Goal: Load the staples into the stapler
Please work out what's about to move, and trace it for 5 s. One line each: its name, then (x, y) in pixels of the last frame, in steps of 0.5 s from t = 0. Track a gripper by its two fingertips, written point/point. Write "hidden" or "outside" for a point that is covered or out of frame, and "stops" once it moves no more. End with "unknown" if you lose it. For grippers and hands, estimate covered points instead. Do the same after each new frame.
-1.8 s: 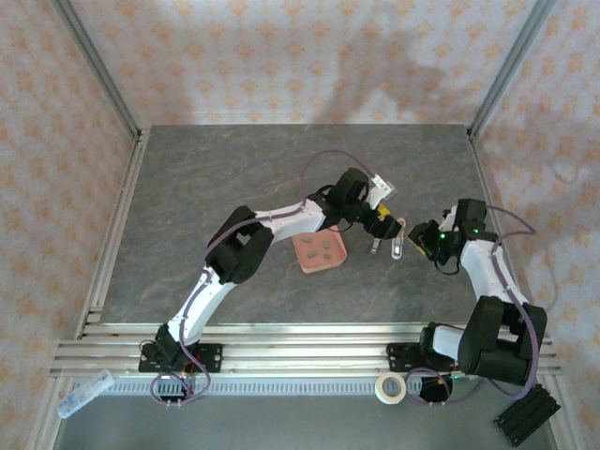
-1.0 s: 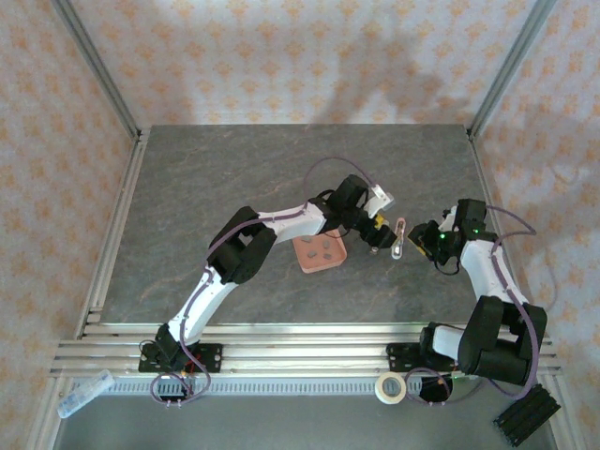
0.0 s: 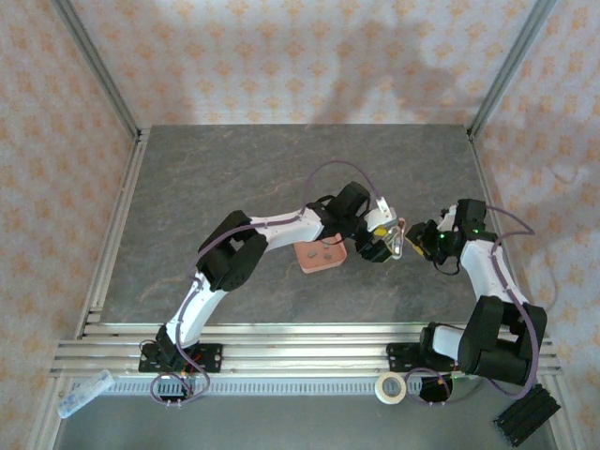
robot's left gripper: (385, 233)/(392, 253) (374, 233)/(383, 255) (355, 220)/(371, 238) (353, 220)/(369, 238) (353, 220)/(369, 239) (350, 218)/(367, 237) (346, 219)/(363, 238) (342, 222)/(359, 241) (340, 220)/(358, 240) (348, 213)/(367, 232) (361, 228)/(381, 246)
robot's right gripper: (407, 237)/(414, 244) (403, 236)/(409, 244) (398, 221)/(405, 229) (394, 224)/(399, 229) (390, 225)/(395, 229) (386, 230)/(390, 233) (382, 236)/(387, 239) (377, 240)/(380, 242) (377, 246)/(379, 247) (388, 230)/(397, 236) (411, 234)/(419, 244)

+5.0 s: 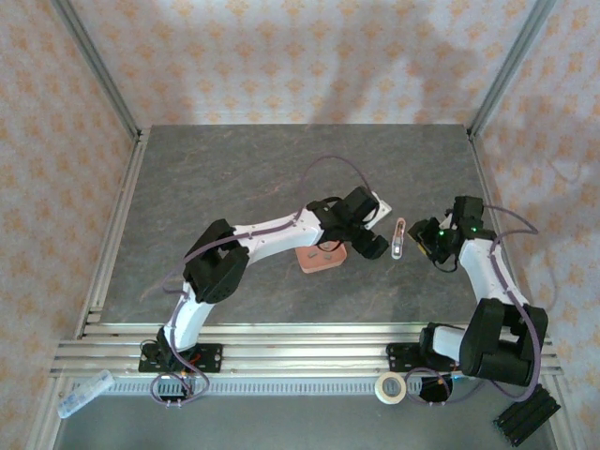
robot's left gripper: (361, 227)/(381, 245) (366, 232)/(384, 247) (369, 238)/(383, 249) (372, 243)/(383, 251) (371, 244)/(377, 248) (355, 226)/(360, 229) (353, 220)/(360, 224) (356, 220)/(371, 228) (334, 197)/(354, 205) (283, 218)/(306, 222) (252, 239)/(276, 236)
robot's right gripper: (411, 234)/(419, 244) (411, 237)/(420, 247) (412, 236)/(420, 246) (412, 236)/(420, 246) (412, 235)/(421, 246) (412, 236)/(420, 246) (412, 236)/(420, 246) (413, 236)/(421, 246) (400, 236)/(410, 246) (370, 223)/(383, 228) (342, 220)/(355, 221)

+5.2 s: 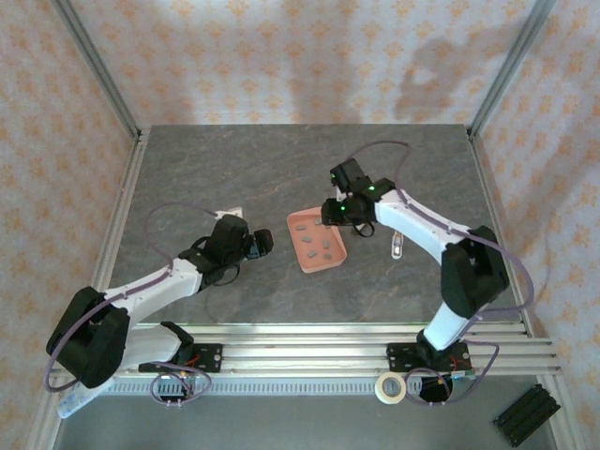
robot's left gripper: (244, 241)/(267, 236) (231, 241)/(253, 233) (229, 244)/(252, 236) (229, 244)/(252, 236) (229, 243)/(253, 236) (250, 236)/(275, 235) (278, 236)/(303, 242) (286, 234)/(310, 242) stops
robot's right gripper: (328, 218)/(341, 217) (309, 232)/(321, 225) (303, 243)/(312, 233) (305, 241)/(311, 235) (308, 238)/(310, 236) (328, 230)/(331, 229) (370, 249)/(372, 248) (378, 258)/(381, 258) (382, 270)/(385, 270) (380, 280)/(382, 280) (373, 274)/(383, 275)

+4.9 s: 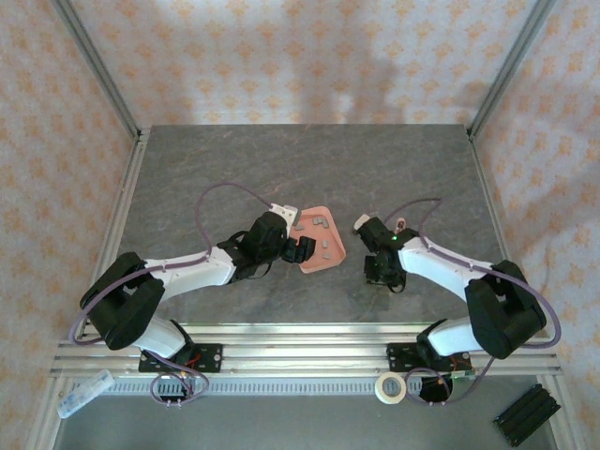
robot's right gripper: (375, 279)/(385, 280) (374, 277)/(384, 278) (375, 279)/(383, 279) (378, 280)/(383, 280) (379, 279)/(382, 279) (378, 275)/(381, 275) (377, 274)/(381, 275) (378, 278)/(386, 280) (379, 281)/(385, 282) (382, 278)/(385, 279) (382, 267)/(386, 268)

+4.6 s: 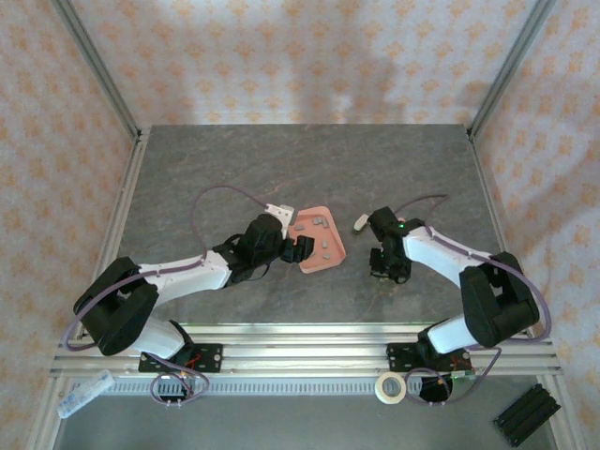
robot's right gripper: (382, 275)/(385, 276) (383, 265)/(386, 266) (382, 261)/(385, 262) (385, 258)/(389, 259) (391, 255)/(394, 255) (401, 250)/(404, 251) (402, 250)/(405, 251) (405, 250)/(409, 250) (406, 248)/(410, 249) (404, 245)/(407, 246) (398, 248)/(401, 248)

